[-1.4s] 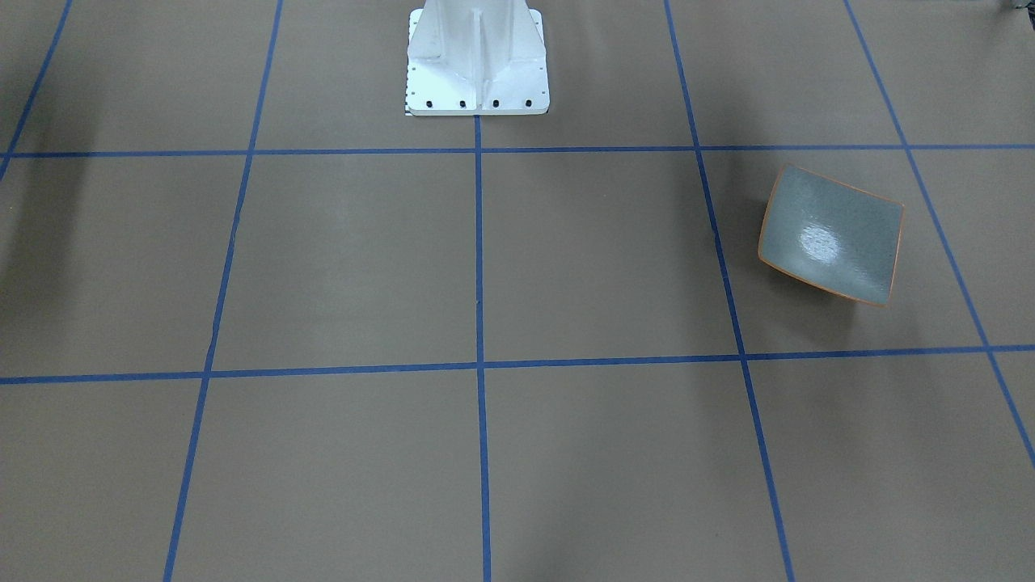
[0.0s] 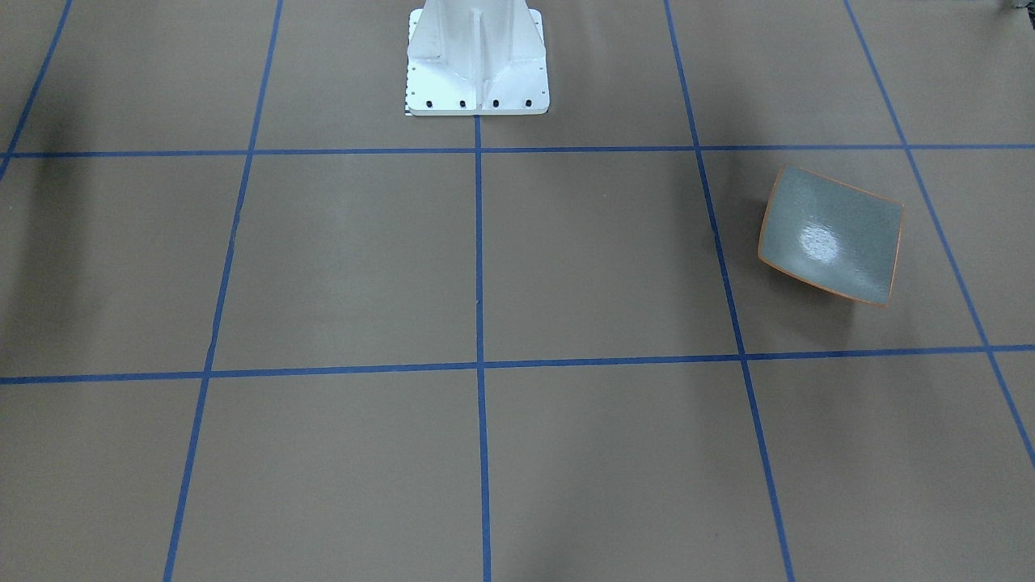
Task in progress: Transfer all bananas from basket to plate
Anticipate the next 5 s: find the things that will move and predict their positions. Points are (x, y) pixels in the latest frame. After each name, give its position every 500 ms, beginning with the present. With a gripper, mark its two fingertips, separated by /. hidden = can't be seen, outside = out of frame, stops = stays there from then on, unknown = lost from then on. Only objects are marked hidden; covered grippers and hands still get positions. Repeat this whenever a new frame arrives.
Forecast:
robot's left gripper: outside outside outside outside outside outside outside outside outside (979, 269)/(911, 241) (812, 256)/(762, 233)
robot's right gripper: outside outside outside outside outside outside outside outside outside (51, 285)/(19, 296) (229, 270)/(200, 280)

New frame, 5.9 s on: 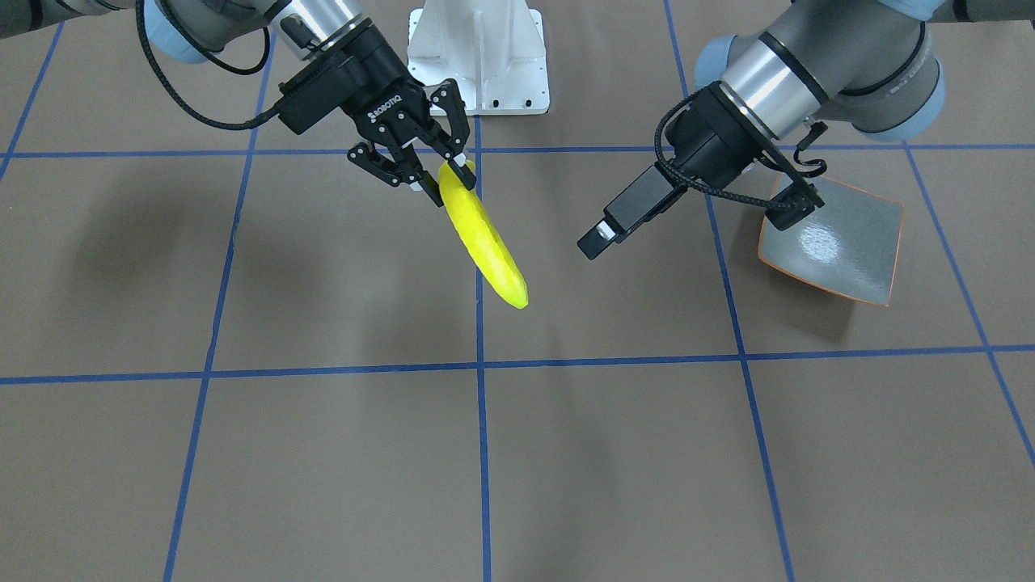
smooth yellow banana: (482, 236) (496, 227) (511, 218) (523, 210) (529, 208) (535, 207) (638, 210) (749, 220) (839, 231) (847, 238) (840, 245)
robot's left gripper: (613, 236)/(587, 247) (555, 223)/(532, 241) (527, 205)/(501, 218) (524, 207)/(499, 218) (512, 220)/(501, 225) (521, 222)/(512, 226) (612, 217)/(603, 221) (766, 238)/(756, 240) (836, 242)/(821, 243) (859, 249)/(832, 251) (869, 227)/(827, 223)
robot's right gripper: (472, 186)/(446, 201) (502, 166)/(476, 184) (506, 165)/(480, 182) (509, 160)/(484, 178) (511, 155)/(481, 177) (503, 147)/(444, 190) (399, 205)/(339, 238) (254, 244)/(192, 270) (123, 246)/(55, 271) (35, 242)/outside outside

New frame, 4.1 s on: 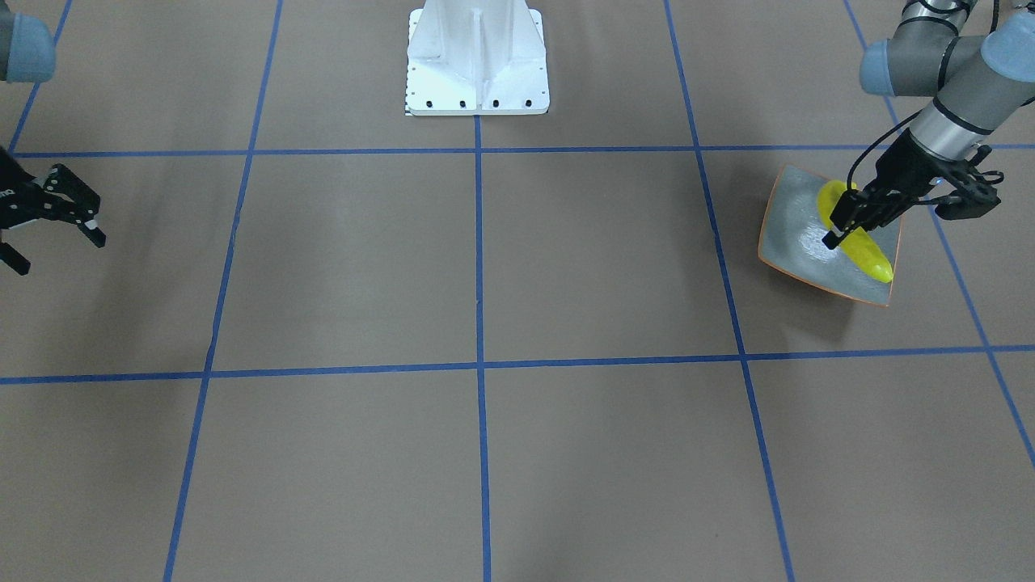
smooth yellow banana: (854, 233) (846, 239) (839, 246) stops
robot's left gripper: (841, 245)/(826, 246) (861, 249)/(832, 250) (869, 224)/(827, 219) (869, 219)/(827, 212) (868, 221)/(825, 214) (865, 222)/(822, 214) (864, 222)/(821, 214) (865, 222)/(822, 214) (865, 222)/(822, 214) (864, 222)/(821, 214) (851, 227)/(808, 216)
robot's right gripper: (106, 245)/(37, 270) (27, 240)/outside outside outside outside outside outside outside outside outside outside

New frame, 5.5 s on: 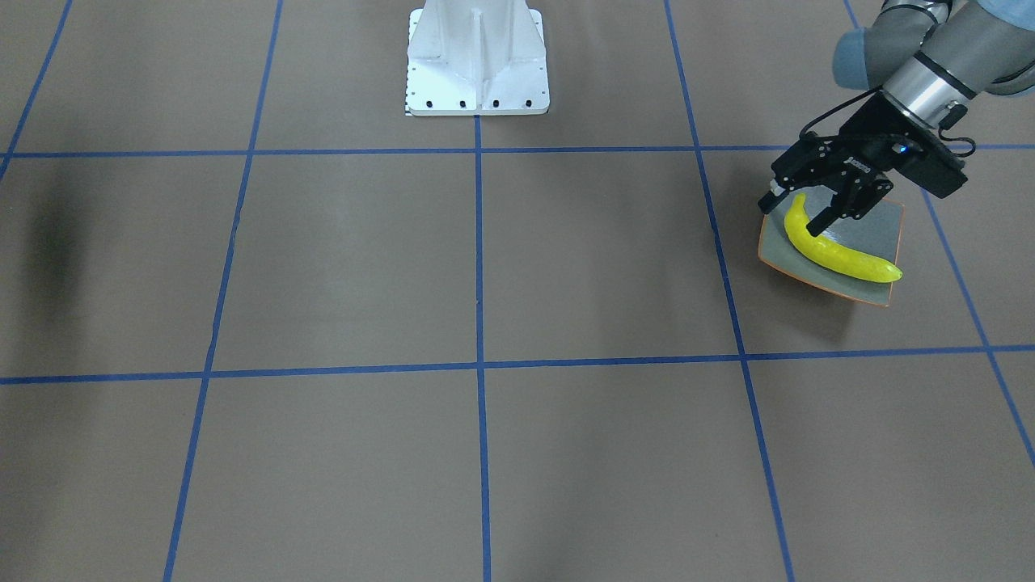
dark-tipped yellow banana: hidden (155, 270) (260, 252) (388, 222) (460, 193) (505, 171) (519, 165) (526, 170) (576, 182) (687, 205) (796, 221)
robot's left gripper: (809, 232)/(764, 210) (737, 226)/(693, 194) (642, 193)/(599, 153) (577, 155)/(534, 108) (565, 147)/(523, 100) (564, 147)/(521, 100) (555, 145)/(522, 109) (544, 138)/(526, 119) (559, 150)/(542, 132) (657, 179)/(641, 168) (796, 178)/(784, 178)
robot's right gripper: outside (71, 313)/(41, 319) (261, 284)/(233, 289) (412, 244)/(384, 252) (477, 216)/(449, 226) (507, 196)/(478, 208) (518, 187)/(489, 199) (522, 184)/(493, 196) (529, 169)/(471, 197) (418, 226)/(352, 248) (253, 275)/(184, 293)

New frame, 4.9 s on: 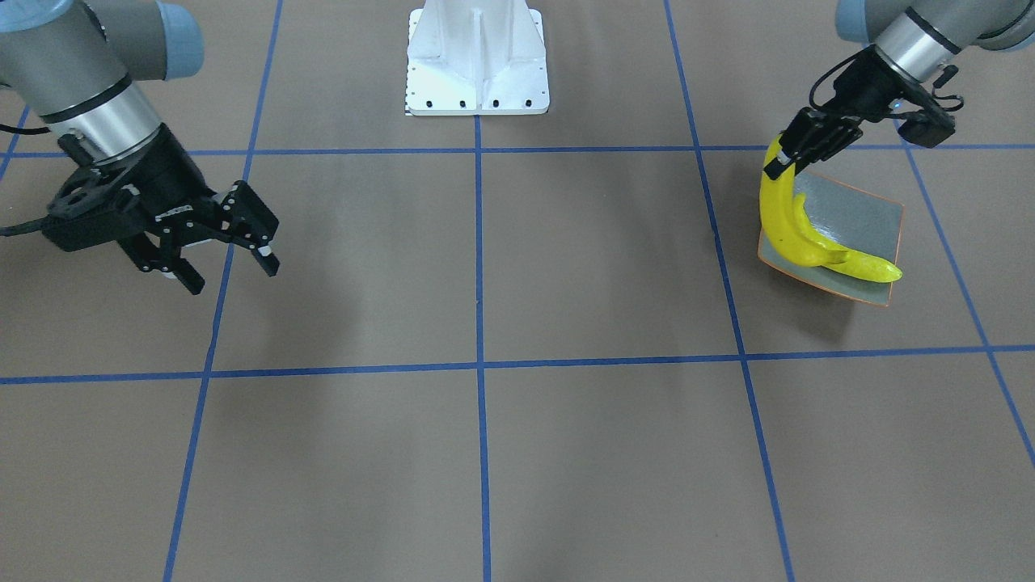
smooth yellow banana: (835, 249) (835, 249) (834, 243) (833, 237) (833, 231) (835, 228) stops
dark-tipped yellow banana: (788, 220) (844, 226) (842, 234) (833, 242) stops
robot's left gripper: (782, 178)/(769, 176) (824, 188)/(820, 196) (812, 206)/(811, 217) (810, 211)/(806, 224) (818, 200)/(810, 220) (816, 180)/(798, 195) (803, 182)/(777, 186) (792, 182)/(764, 184) (788, 181)/(760, 183) stops
robot's right gripper: (273, 272)/(204, 290) (170, 278)/(99, 296) (147, 278)/(75, 296) (141, 278)/(68, 297) (137, 279)/(65, 297) (32, 276)/outside outside outside outside outside outside

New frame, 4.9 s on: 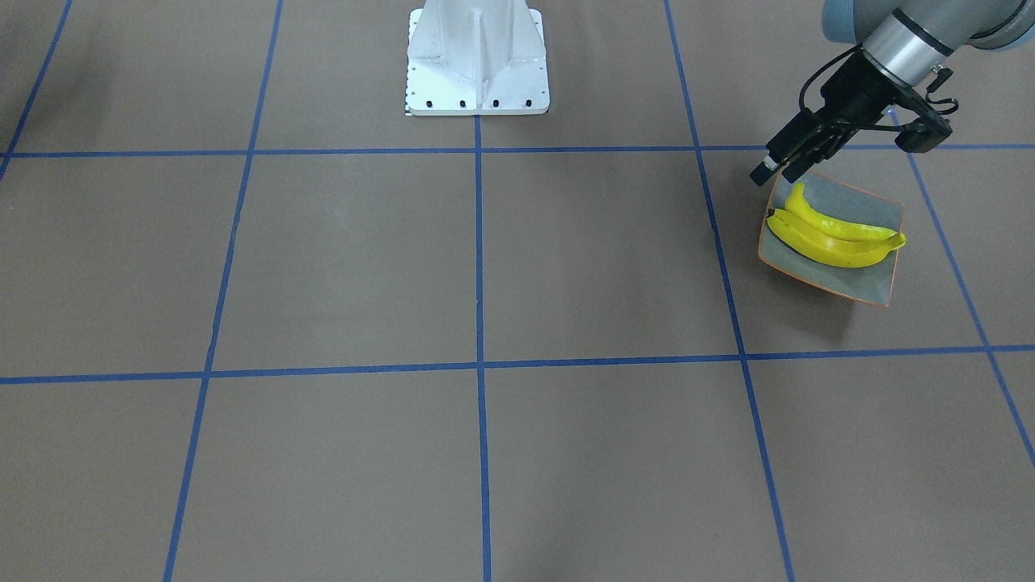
thick yellow banana: hidden hidden hidden hidden hidden hidden hidden hidden (126, 330) (245, 289) (385, 241)
robot's left gripper: (785, 181)/(756, 182) (786, 181)/(756, 182) (785, 181)/(755, 181) (785, 182)/(754, 182) (787, 184)/(756, 183) (785, 183)/(754, 182) (749, 181)/(717, 168) (678, 170)/(641, 143) (619, 170)/(580, 140) (573, 173)/(539, 157) (556, 173)/(524, 164)
robot's right gripper: outside outside outside outside outside outside outside outside (92, 284)/(64, 301) (376, 235)/(349, 254) (493, 176)/(468, 196)

